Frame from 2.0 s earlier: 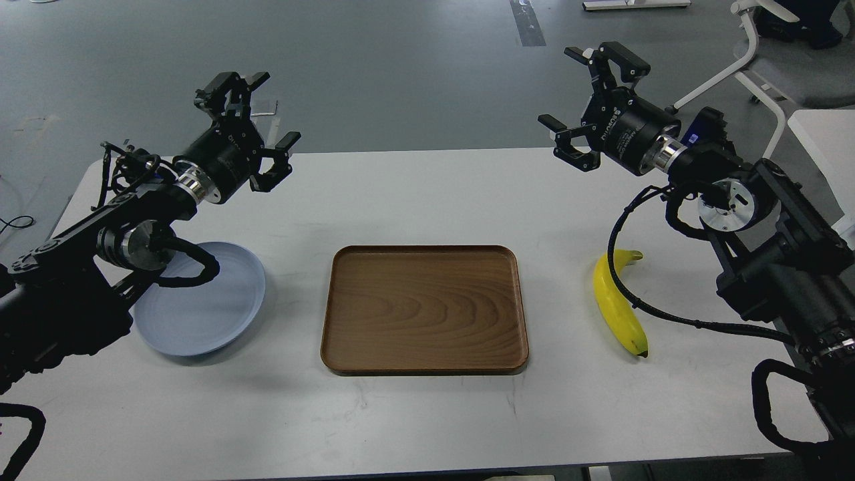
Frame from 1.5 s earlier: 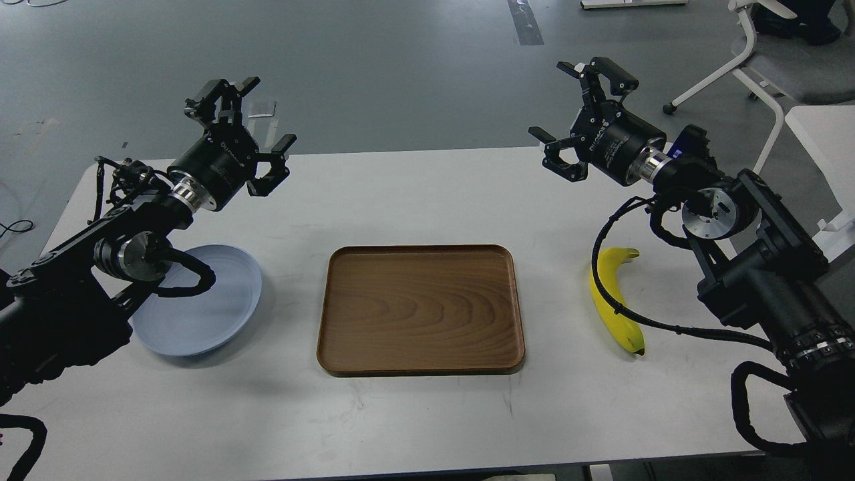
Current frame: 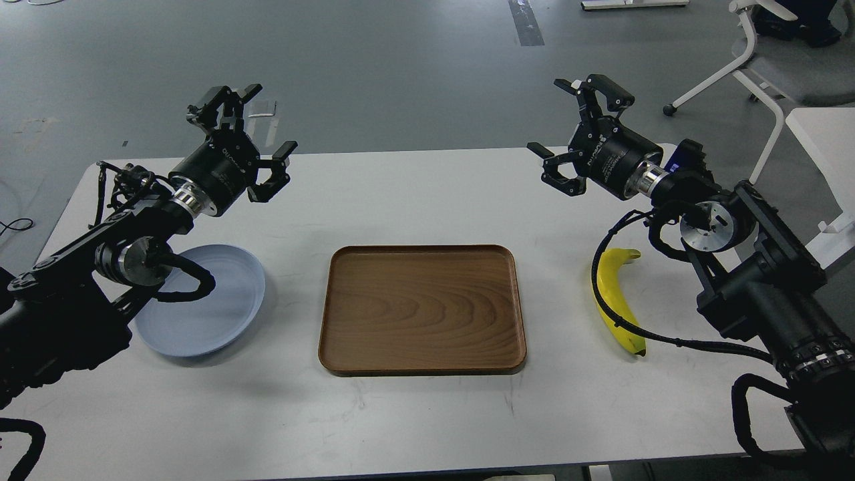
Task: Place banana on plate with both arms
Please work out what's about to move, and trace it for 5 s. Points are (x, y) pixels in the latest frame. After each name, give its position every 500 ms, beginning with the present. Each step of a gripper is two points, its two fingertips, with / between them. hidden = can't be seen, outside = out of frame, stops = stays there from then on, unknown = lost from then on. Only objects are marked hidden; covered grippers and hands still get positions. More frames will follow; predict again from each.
light blue plate: (200, 301) (200, 301) (200, 301) (200, 301) (200, 301) (200, 300) (200, 299) (271, 271) (388, 285) (426, 288) (425, 305)
robot's left gripper: (252, 84)/(288, 135) (246, 112)/(264, 161) (200, 151)/(163, 161) (186, 250)/(143, 248) (180, 277)/(142, 275) (159, 288)/(159, 288) (150, 288)/(150, 288) (225, 242)/(225, 242) (344, 238)/(344, 238) (387, 251)/(387, 251) (399, 271)/(370, 261)
robot's right gripper: (561, 79)/(533, 138) (564, 79)/(536, 137) (569, 87)/(541, 144) (570, 90)/(541, 147) (567, 91)/(540, 148) (567, 92)/(539, 149) (566, 93)/(538, 150) (582, 88)/(552, 145) (591, 89)/(562, 146) stops

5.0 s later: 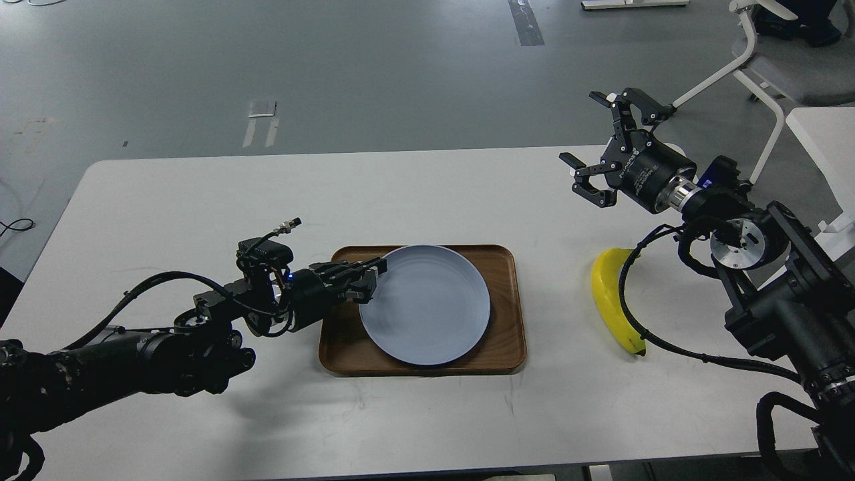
yellow banana: (615, 301) (615, 301) (615, 301) (615, 301) (609, 294) (593, 275) (463, 277) (446, 300) (437, 298) stops
robot's left gripper: (398, 270)/(370, 261) (361, 131)/(339, 157) (268, 28)/(289, 88) (236, 49)/(260, 106) (226, 62)/(250, 118) (231, 62)/(255, 118) (228, 67)/(252, 121) (221, 72)/(245, 126) (221, 70)/(245, 125) (224, 66)/(249, 121) (234, 59)/(269, 114)
robot's right gripper: (597, 92)/(566, 148) (593, 93)/(571, 152) (583, 178)/(626, 189) (604, 270)/(648, 267) (598, 293)/(635, 290) (591, 277)/(591, 277) (439, 298)/(439, 298) (436, 307)/(438, 306) (414, 300)/(452, 280) (403, 205)/(446, 205) (593, 34)/(566, 98)

